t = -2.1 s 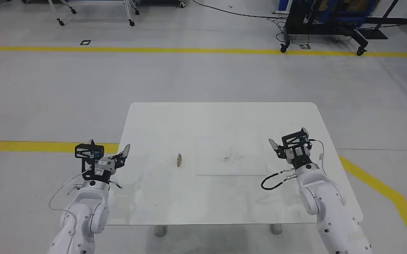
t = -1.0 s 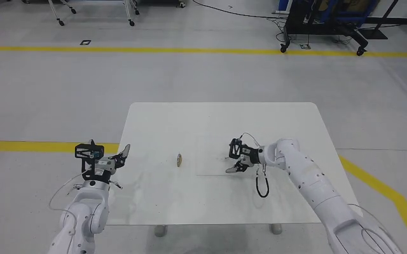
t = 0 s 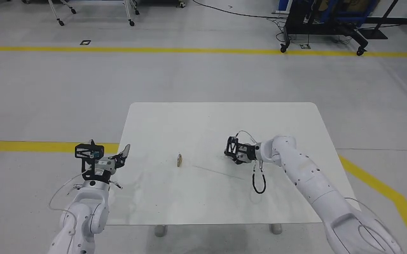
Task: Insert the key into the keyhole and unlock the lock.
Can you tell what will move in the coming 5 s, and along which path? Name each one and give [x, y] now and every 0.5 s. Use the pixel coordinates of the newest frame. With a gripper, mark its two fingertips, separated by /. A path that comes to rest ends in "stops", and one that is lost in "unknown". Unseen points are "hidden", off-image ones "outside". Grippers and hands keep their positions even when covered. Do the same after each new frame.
small silver key: [226, 156] [239, 153] [243, 154] [244, 155] [244, 155] [235, 155] [221, 147] [216, 136] [207, 147] stops
robot's left gripper: [92, 141]/[133, 146] [92, 141]/[133, 146] [92, 141]/[133, 146] [131, 136]/[154, 147] [193, 140]/[183, 150] [191, 139]/[182, 146] [191, 139]/[182, 146] [192, 140]/[183, 146] [200, 144]/[189, 147] [205, 145]/[204, 146] [205, 144]/[205, 144]
robot's right gripper: [225, 156]/[225, 156] [237, 149]/[237, 149] [242, 156]/[242, 155] [242, 156]/[242, 155] [242, 156]/[242, 155] [238, 158]/[238, 158] [215, 144]/[215, 144] [219, 131]/[219, 131] [205, 146]/[205, 146] stops

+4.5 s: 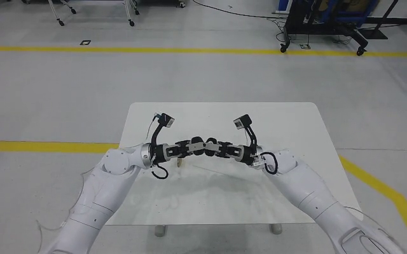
small silver key: [206, 147] [206, 145] [206, 145] [207, 145] [207, 145] [209, 146] [210, 146] [227, 139] [251, 127] stops
robot's left gripper: [205, 145]/[204, 146] [205, 144]/[205, 144] [206, 144]/[206, 144] [206, 144]/[206, 144] [206, 144]/[206, 144] [207, 145]/[207, 145] [205, 143]/[205, 143] [191, 134]/[192, 135] [178, 134]/[183, 136] [155, 150]/[184, 165] [169, 151]/[186, 160]
robot's right gripper: [204, 145]/[204, 145] [205, 144]/[205, 144] [204, 145]/[204, 145] [207, 144]/[204, 144] [212, 141]/[209, 141] [210, 142]/[210, 143] [210, 145]/[210, 145] [228, 139]/[228, 139] [255, 126]/[255, 126] stops

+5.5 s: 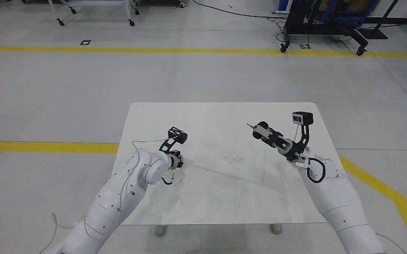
small silver key: [252, 126] [252, 126] [252, 126] [241, 122] [228, 116] [209, 105] [204, 106] [216, 96] [221, 105] [221, 117] [221, 130]
brass padlock: [181, 160] [181, 157] [194, 158] [198, 150] [203, 144] [209, 139] [201, 128] [193, 128] [199, 132] [201, 131] [202, 130]
robot's left gripper: [181, 158]/[182, 158] [180, 155]/[181, 155] [193, 156]/[194, 156] [198, 137]/[199, 137] [202, 142]/[202, 142] [211, 136]/[211, 136] [203, 125]/[203, 125] [200, 123]/[200, 122] [206, 128]/[206, 128] [210, 131]/[210, 131] [211, 131]/[211, 130]
robot's right gripper: [255, 126]/[255, 126] [255, 126]/[255, 126] [255, 126]/[255, 126] [242, 121]/[242, 121] [227, 115]/[227, 115] [212, 104]/[212, 104] [202, 111]/[202, 111] [218, 96]/[218, 96] [222, 105]/[222, 105] [239, 126]/[239, 126] [236, 132]/[236, 132]

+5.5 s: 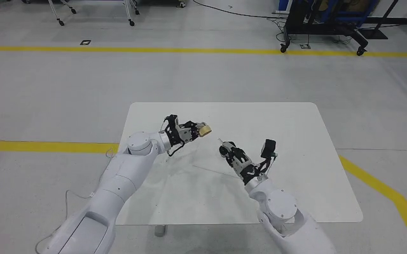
small silver key: [221, 142] [218, 141] [215, 141] [211, 140] [211, 140] [211, 140] [211, 140] [211, 139] [211, 140] stops
brass padlock: [204, 130] [204, 130] [205, 131] [205, 132] [205, 132] [205, 133] [206, 134] [207, 134] stops
robot's left gripper: [207, 124]/[207, 124] [209, 129]/[209, 129] [207, 126]/[207, 126] [208, 128]/[208, 128] [208, 128]/[208, 128] [209, 129]/[209, 129] [211, 132]/[211, 131] [210, 131]/[210, 131] [208, 125]/[208, 125] [213, 128]/[213, 128] [214, 131]/[214, 131]
robot's right gripper: [223, 142]/[223, 142] [217, 139]/[217, 139] [216, 139]/[216, 140] [212, 140]/[212, 140] [213, 140]/[213, 140] [213, 140]/[213, 140] [213, 140]/[213, 140] [211, 136]/[212, 143] [209, 132]/[212, 154] [219, 139]/[208, 162] [215, 139]/[209, 152]

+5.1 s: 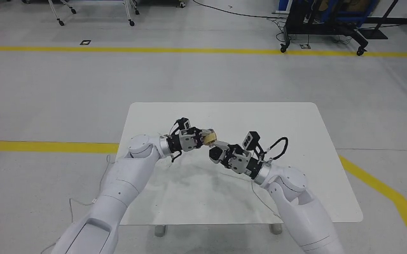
small silver key: [212, 143] [212, 143] [213, 139] [214, 137] [217, 139] [219, 143] [218, 147] [218, 147] [221, 150] [222, 151] [229, 150]
brass padlock: [209, 137] [210, 137] [210, 134] [210, 131] [212, 134] [213, 138] [212, 140] [213, 140] [215, 142] [216, 143] [221, 143]
robot's left gripper: [215, 132]/[215, 132] [216, 133]/[216, 133] [216, 131]/[215, 131] [215, 130]/[215, 130] [215, 132]/[215, 132] [216, 134]/[216, 134] [215, 134]/[215, 134] [214, 133]/[214, 133] [218, 137]/[218, 137] [219, 139]/[219, 139] [217, 151]/[215, 133]
robot's right gripper: [214, 140]/[209, 151] [211, 144]/[211, 144] [213, 137]/[213, 137] [216, 133]/[216, 133] [217, 139]/[217, 139] [221, 139]/[221, 139] [226, 134]/[215, 148] [224, 135]/[219, 145] [223, 137]/[222, 143] [222, 141]/[222, 141] [228, 138]/[228, 139]

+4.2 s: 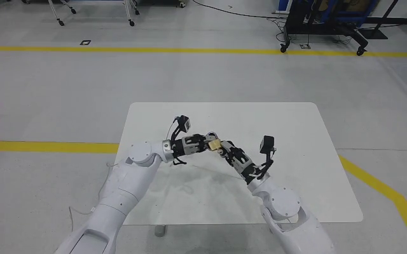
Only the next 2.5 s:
small silver key: [219, 150] [225, 152] [231, 149] [226, 158] [221, 164] [221, 164]
brass padlock: [214, 142] [217, 144] [223, 142] [225, 151] [226, 159] [226, 159]
robot's left gripper: [218, 138]/[218, 138] [221, 146]/[220, 138] [217, 151]/[214, 132] [215, 148]/[210, 128] [213, 145]/[207, 124] [196, 130]/[193, 122]
robot's right gripper: [221, 141]/[221, 142] [224, 140]/[224, 140] [232, 137]/[232, 138] [243, 139]/[243, 140] [238, 134]/[242, 157] [297, 134]/[272, 150]

